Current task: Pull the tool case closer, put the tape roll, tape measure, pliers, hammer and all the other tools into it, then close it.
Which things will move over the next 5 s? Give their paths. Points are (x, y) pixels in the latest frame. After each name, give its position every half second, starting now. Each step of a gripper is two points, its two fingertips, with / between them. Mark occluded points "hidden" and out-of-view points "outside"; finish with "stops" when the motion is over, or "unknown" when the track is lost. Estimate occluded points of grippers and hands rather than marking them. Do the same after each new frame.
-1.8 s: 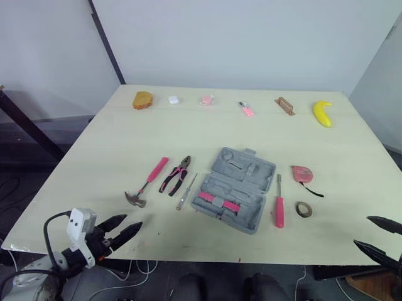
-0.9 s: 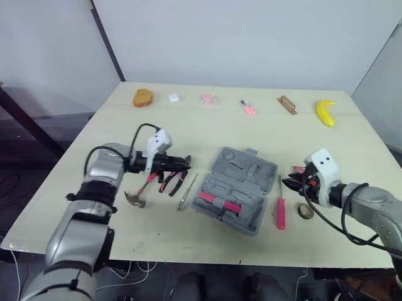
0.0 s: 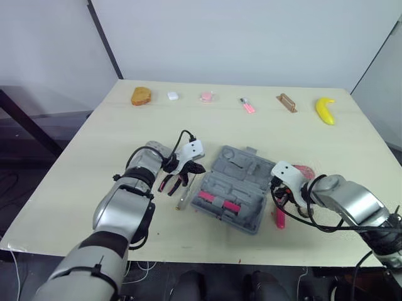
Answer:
grey tool case: (234, 190) (233, 189) (231, 195) (229, 200) (231, 205) (236, 209) (243, 211) (239, 211) (237, 212) (237, 214) (237, 219)
left gripper: (205, 170)/(206, 171) (211, 171)/(212, 172) (205, 182)/(206, 183) (200, 193)/(200, 194) (200, 199)/(200, 201) (205, 203)/(205, 205) (211, 206)/(211, 207) (208, 205)/(208, 207) (206, 205)/(206, 207) (206, 207)/(206, 209) (206, 213)/(206, 214)
right gripper: (273, 190)/(272, 193) (264, 191)/(263, 194) (261, 192)/(260, 195) (258, 193)/(256, 195) (259, 197)/(258, 199) (264, 202)/(263, 203) (270, 204)/(269, 206) (267, 205)/(266, 206) (266, 205)/(265, 207) (266, 207)/(265, 209) (266, 212)/(265, 214)

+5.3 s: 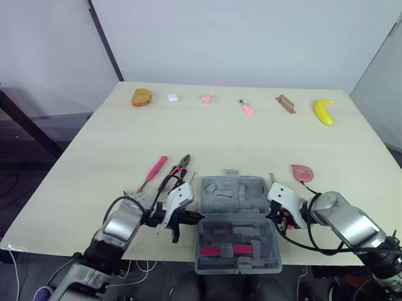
grey tool case: (237, 223) (237, 228) (237, 230) stops
left gripper: (205, 216)/(205, 218) (204, 221)/(204, 222) (204, 223)/(204, 225) (205, 224)/(205, 226) (198, 217)/(199, 218) (163, 213)/(172, 216) (124, 210)/(143, 218) (138, 194)/(154, 208) (176, 198)/(176, 231) (184, 199)/(184, 235) (190, 199)/(190, 236)
right gripper: (266, 215)/(265, 217) (267, 220)/(266, 222) (267, 223)/(266, 225) (268, 225)/(266, 227) (275, 217)/(273, 220) (313, 214)/(304, 224) (354, 214)/(337, 233) (338, 198)/(324, 221) (308, 193)/(303, 219) (300, 200)/(300, 220) (299, 202)/(299, 219)

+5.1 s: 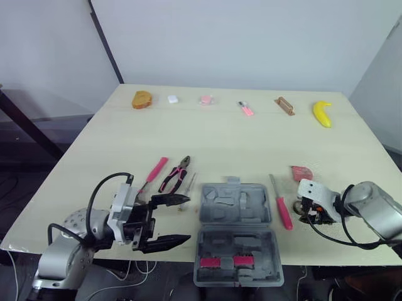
black tape roll: (301, 208) (270, 199) (239, 190) (210, 183) (206, 191) (205, 193) (205, 194) (204, 194) (205, 194) (207, 194) (208, 194)
left gripper: (191, 199)/(191, 236) (174, 199)/(177, 230) (156, 200)/(164, 225) (140, 200)/(151, 220) (138, 203)/(150, 223) (141, 200)/(153, 219) (145, 196)/(158, 216) (152, 193)/(165, 212) (150, 194)/(164, 212) (142, 200)/(158, 216) (133, 207)/(151, 220)
right gripper: (298, 202)/(299, 218) (268, 194)/(268, 208) (238, 186)/(237, 198) (209, 179)/(208, 189) (205, 187)/(203, 196) (199, 182)/(196, 196) (194, 179)/(191, 194) (197, 185)/(195, 191) (208, 191)/(206, 196) (252, 198)/(244, 207) (296, 205)/(283, 217)

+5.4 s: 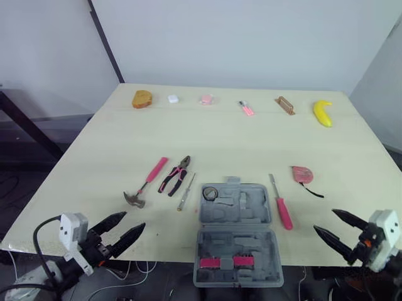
pink tape measure: (303, 174) (303, 174) (303, 174) (303, 175) (304, 178) (307, 200) (309, 222) stops
left gripper: (126, 212)/(146, 223) (147, 202)/(163, 219) (168, 191)/(179, 215) (187, 183)/(195, 211) (196, 180)/(203, 210) (200, 183)/(207, 214) (204, 186)/(209, 218) (207, 186)/(211, 220) (195, 196)/(199, 229) (191, 197)/(194, 230) (191, 198)/(195, 231)
right gripper: (332, 210)/(313, 226) (320, 200)/(306, 213) (308, 190)/(298, 201) (301, 185)/(295, 192) (312, 196)/(310, 200) (312, 225)/(310, 228) (309, 246)/(307, 253) (315, 217)/(311, 243) (307, 212)/(309, 241) (304, 208)/(308, 237) (303, 210)/(307, 235)

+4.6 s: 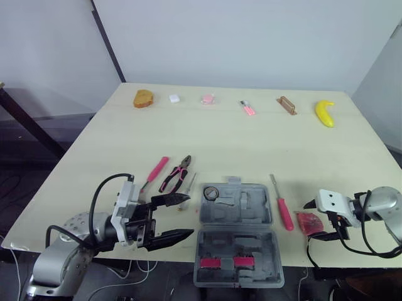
pink tape measure: (310, 224) (311, 222) (280, 200) (260, 189) (258, 193) (255, 193) stops
left gripper: (191, 197)/(194, 230) (192, 198)/(195, 231) (193, 185)/(200, 215) (183, 173)/(185, 201) (177, 172)/(176, 201) (182, 175)/(180, 205) (182, 180)/(182, 210) stops
right gripper: (303, 208)/(308, 236) (303, 210)/(307, 235) (274, 187)/(276, 213) (255, 178)/(256, 200) (254, 184)/(255, 203) (251, 184)/(252, 203) (257, 173)/(253, 195) (256, 177)/(253, 189) (255, 180)/(251, 190) (253, 182)/(250, 189) (252, 183)/(250, 189)

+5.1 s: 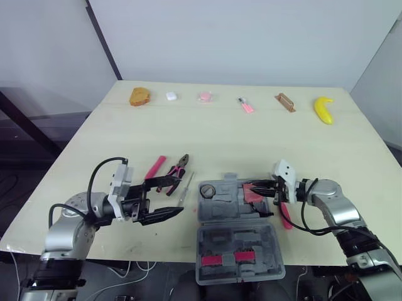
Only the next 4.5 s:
left gripper: (182, 179)/(184, 208) (183, 179)/(186, 207) (179, 180)/(185, 204) (155, 192)/(168, 209) (121, 209)/(138, 220) (142, 185)/(158, 196) (160, 178)/(175, 187) (178, 171)/(192, 178) (177, 169)/(188, 179) (175, 167)/(184, 181)
right gripper: (252, 183)/(249, 189) (253, 186)/(251, 191) (255, 187)/(253, 192) (290, 201)/(284, 210) (351, 226)/(335, 244) (320, 193)/(306, 216) (307, 183)/(296, 209) (294, 172)/(286, 203) (286, 169)/(277, 200) (277, 167)/(268, 196)

